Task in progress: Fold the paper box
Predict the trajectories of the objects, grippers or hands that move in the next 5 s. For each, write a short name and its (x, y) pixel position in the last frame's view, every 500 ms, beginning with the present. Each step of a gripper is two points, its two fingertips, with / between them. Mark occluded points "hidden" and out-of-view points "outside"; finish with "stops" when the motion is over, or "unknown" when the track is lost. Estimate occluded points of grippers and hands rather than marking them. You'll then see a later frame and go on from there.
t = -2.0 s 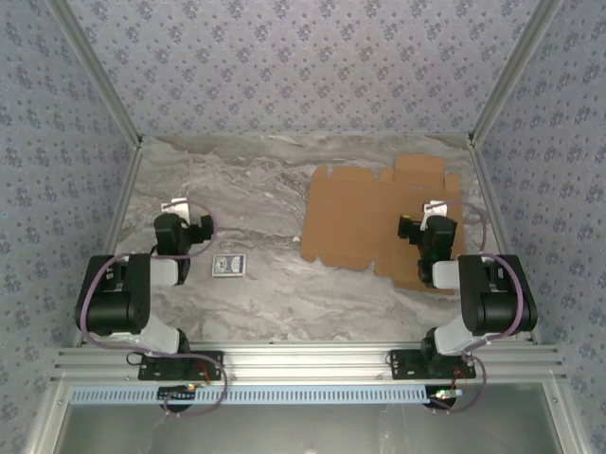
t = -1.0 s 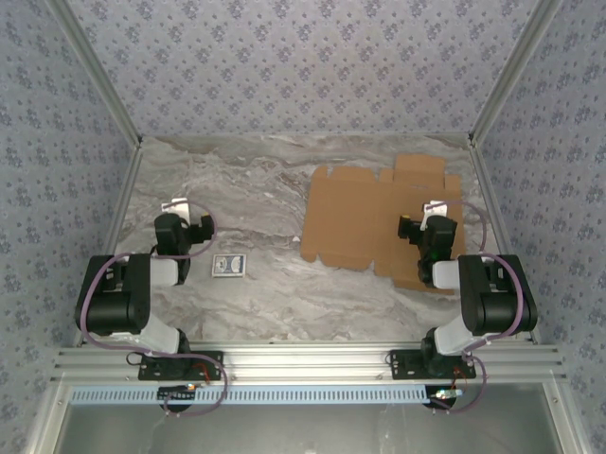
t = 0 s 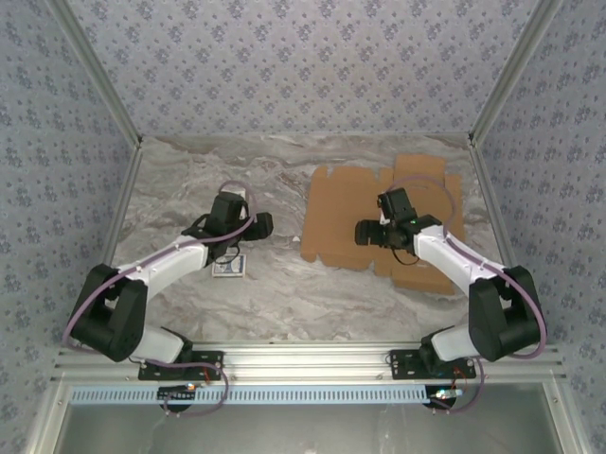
brown cardboard box blank: (383, 222) (383, 222) (382, 221) (366, 218) (350, 214) (331, 211) (329, 211) (329, 211) (328, 210) (326, 206) (331, 196)
robot's left gripper: (240, 223)/(266, 220) (236, 222)/(263, 219) (248, 224)/(273, 222) (306, 209)/(328, 214) (298, 222)/(318, 228) (253, 234)/(275, 237) stops
robot's right gripper: (362, 234)/(390, 236) (353, 252)/(379, 258) (345, 239)/(370, 243) (429, 227)/(453, 243) (403, 225)/(426, 237) (365, 205)/(388, 210) (391, 209)/(409, 218) (386, 212)/(399, 220) (386, 210)/(393, 215) (388, 207)/(392, 209) (395, 198)/(395, 198)

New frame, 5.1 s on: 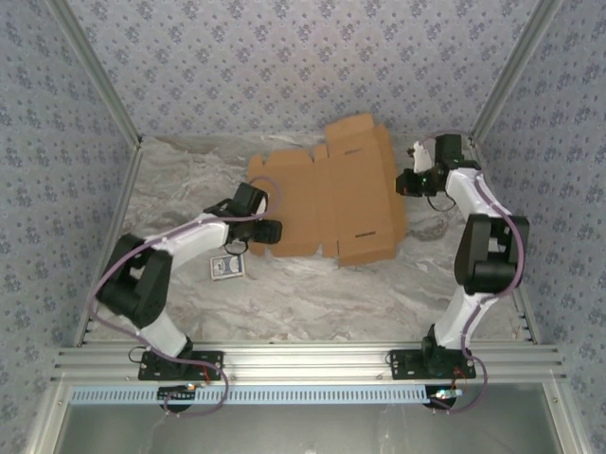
brown cardboard box blank: (332, 194) (305, 164) (295, 176) (300, 183) (306, 189) (308, 192) (308, 189) (310, 185) (312, 183) (322, 189) (339, 202)
robot's left gripper: (252, 229)/(275, 232) (245, 144)/(271, 154) (208, 93)/(238, 113) (247, 106)/(256, 117) (253, 121)/(254, 122) (255, 125)/(255, 126) (255, 125)/(255, 126) (255, 125)/(255, 125) (253, 119)/(254, 119) (250, 117)/(255, 122) (234, 151)/(251, 153)
robot's right gripper: (395, 187)/(396, 188) (364, 151)/(365, 150) (364, 153)/(365, 153) (368, 156)/(368, 156) (363, 156)/(369, 146) (358, 150)/(363, 142) (358, 142)/(359, 141) (355, 133)/(355, 132) (353, 130)/(353, 129) (357, 127)/(357, 127) (379, 174)/(380, 174)

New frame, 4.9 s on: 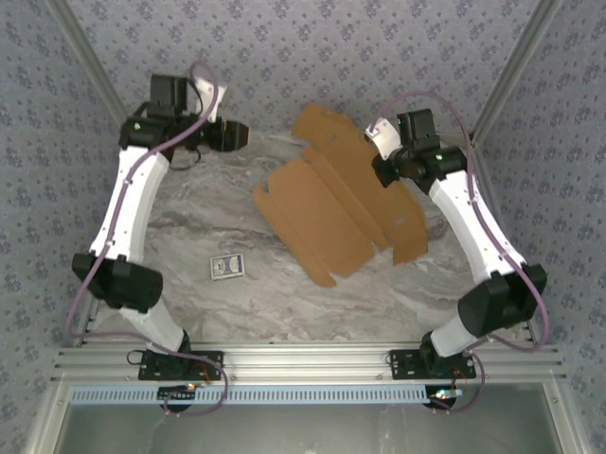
brown cardboard box blank: (342, 197) (329, 224) (336, 222) (336, 226) (334, 234) (333, 238) (330, 240) (329, 239) (322, 231) (333, 225) (339, 226)
robot's left gripper: (231, 130)/(248, 134) (298, 198)/(312, 202) (325, 225)/(332, 226) (334, 225)/(337, 226) (337, 222)/(339, 222) (337, 222)/(339, 222) (334, 220)/(336, 220) (332, 219)/(334, 219) (321, 220)/(328, 218) (290, 218)/(300, 214) (266, 189)/(279, 185)
robot's right gripper: (379, 161)/(380, 161) (375, 182)/(376, 182) (375, 177)/(376, 176) (369, 178)/(370, 178) (347, 188)/(348, 188) (344, 190)/(345, 189) (335, 194)/(336, 193) (330, 197)/(331, 196) (342, 177)/(343, 176) (349, 173)/(349, 173) (351, 172)/(352, 171)

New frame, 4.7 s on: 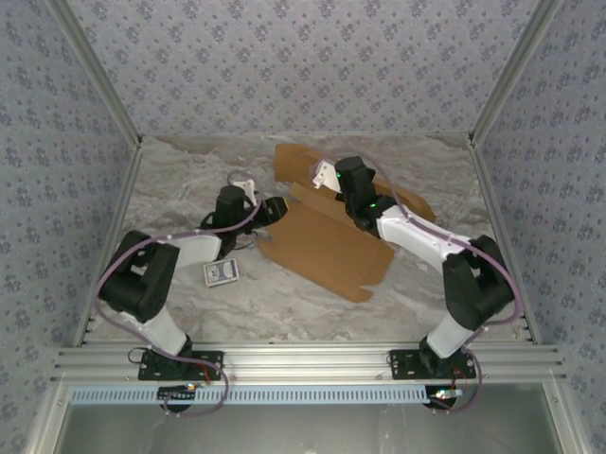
robot's left gripper: (277, 208)/(287, 204) (267, 172)/(282, 168) (282, 167)/(297, 164) (300, 169)/(309, 166) (299, 166)/(308, 161) (272, 193)/(286, 193) (271, 191)/(289, 196) (283, 198)/(292, 200) (299, 198)/(308, 201) (298, 205)/(308, 208) (273, 190)/(289, 196)

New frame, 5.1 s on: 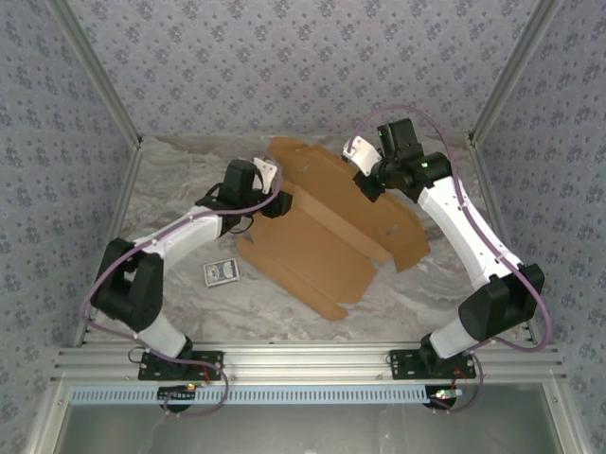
brown cardboard box blank: (330, 226) (331, 226) (342, 230) (343, 232) (342, 233) (343, 233) (345, 235) (347, 237) (350, 238) (351, 234) (350, 232)
robot's left gripper: (273, 192)/(289, 198) (297, 199)/(307, 203) (288, 208)/(299, 212) (237, 198)/(251, 196) (230, 197)/(246, 194) (230, 169)/(245, 168) (257, 175)/(269, 176) (267, 180)/(277, 183) (275, 194)/(282, 199) (282, 192)/(288, 197) (283, 192)/(290, 198)
robot's right gripper: (358, 178)/(358, 177) (357, 179)/(357, 178) (362, 179)/(362, 178) (350, 176)/(350, 175) (343, 187)/(343, 187) (344, 182)/(344, 182) stops

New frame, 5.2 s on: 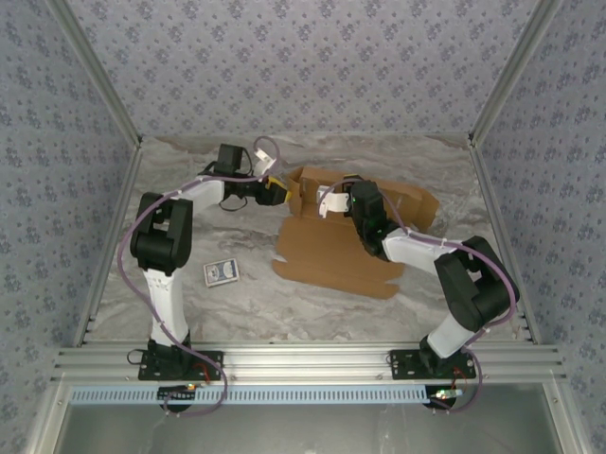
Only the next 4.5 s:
brown cardboard box blank: (350, 234) (349, 233) (348, 231) (347, 231) (347, 230) (346, 228) (345, 222) (345, 222) (343, 221) (339, 219)
robot's left gripper: (284, 188)/(291, 195) (288, 186)/(296, 193) (289, 184)/(299, 194) (286, 181)/(299, 192) (289, 177)/(302, 188) (289, 175)/(303, 183) (287, 173)/(303, 180) (287, 169)/(305, 179) (290, 168)/(303, 175) (288, 168)/(299, 171)

